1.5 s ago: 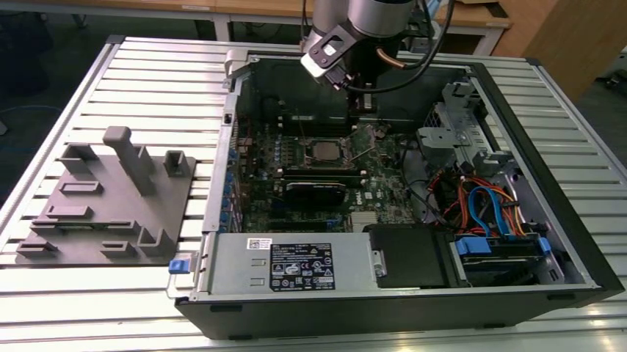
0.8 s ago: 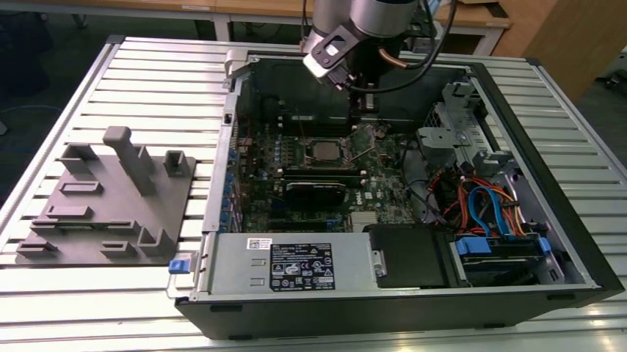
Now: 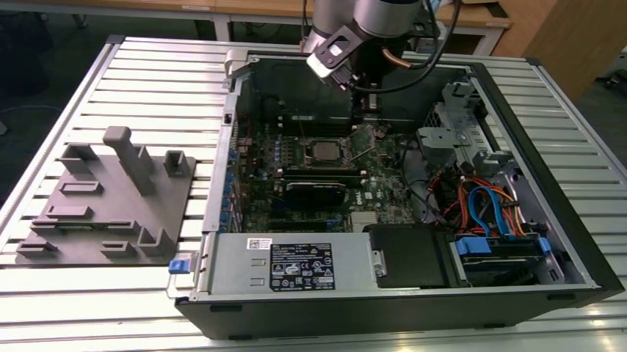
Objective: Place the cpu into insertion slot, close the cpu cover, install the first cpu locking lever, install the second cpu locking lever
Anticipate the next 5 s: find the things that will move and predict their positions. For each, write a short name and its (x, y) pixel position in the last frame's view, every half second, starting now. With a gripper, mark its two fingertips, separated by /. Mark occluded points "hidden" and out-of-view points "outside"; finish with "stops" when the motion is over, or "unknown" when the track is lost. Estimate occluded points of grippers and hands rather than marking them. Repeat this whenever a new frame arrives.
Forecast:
gripper: (354, 129)/(354, 129) (355, 129)/(355, 129) (355, 129)/(355, 129) (356, 129)/(356, 129) (357, 129)/(357, 129) (357, 130)/(357, 129) (358, 130)/(358, 129) (359, 130)/(359, 129) (360, 130)/(360, 129) (362, 130)/(362, 130) (367, 131)/(366, 130)

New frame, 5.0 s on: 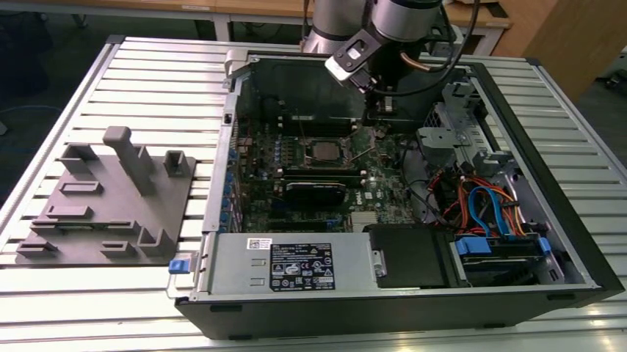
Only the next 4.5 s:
gripper: (367, 131)/(366, 130) (370, 132)/(370, 131) (373, 133)/(373, 133) (377, 134)/(377, 134) (381, 135)/(381, 134) (383, 137)/(383, 137) (382, 140)/(382, 140) stops

